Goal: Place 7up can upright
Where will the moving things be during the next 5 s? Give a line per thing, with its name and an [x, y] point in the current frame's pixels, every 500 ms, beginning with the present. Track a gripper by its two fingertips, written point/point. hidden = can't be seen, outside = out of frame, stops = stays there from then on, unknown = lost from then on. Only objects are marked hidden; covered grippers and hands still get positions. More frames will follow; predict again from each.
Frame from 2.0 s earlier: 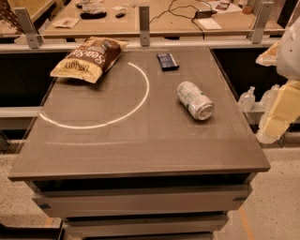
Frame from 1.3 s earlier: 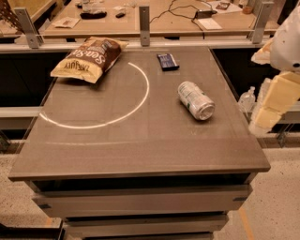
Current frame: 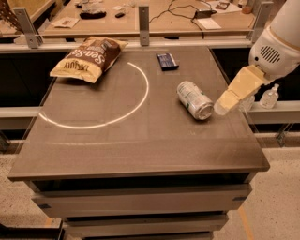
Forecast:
silver and green 7up can: [195, 101] [196, 101] [197, 100] [197, 100] [196, 101] [197, 100] [196, 101] [196, 101] [193, 101] [191, 100] [193, 92]
robot gripper with yellow fingers: [218, 111]/[255, 72] [214, 106]/[256, 75] [209, 101]/[257, 78] [201, 97]/[254, 80] [186, 95]/[240, 81] [176, 99]/[232, 84] [169, 102]/[222, 87] [167, 107]/[217, 89] [170, 115]/[210, 96] [175, 117]/[205, 99] [179, 108]/[204, 93]

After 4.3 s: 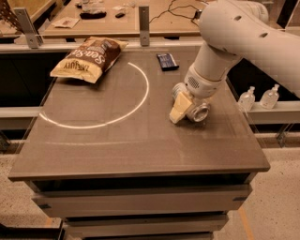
silver and green 7up can: [191, 102] [192, 95] [194, 87] [195, 78] [198, 66] [200, 56] [196, 54] [187, 58] [182, 68] [181, 71] [183, 78]
robot gripper with yellow fingers: [173, 120]/[206, 102] [177, 111]/[205, 95] [181, 102]/[203, 88] [185, 92]/[202, 79] [188, 81]/[202, 66] [191, 72]/[202, 56] [187, 71]/[197, 54] [179, 74]/[187, 58] [176, 82]/[183, 67] [175, 85]/[182, 69] [177, 93]/[184, 77]

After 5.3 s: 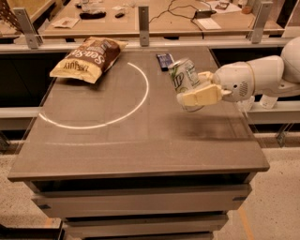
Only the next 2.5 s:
silver and green 7up can: [186, 85] [186, 90] [187, 95] [187, 101] [189, 107] [189, 109]
robot gripper with yellow fingers: [180, 99]/[187, 83] [179, 105]/[186, 88] [179, 110]/[186, 92] [179, 116]/[186, 97] [180, 122]/[187, 103] [180, 123]/[188, 104]

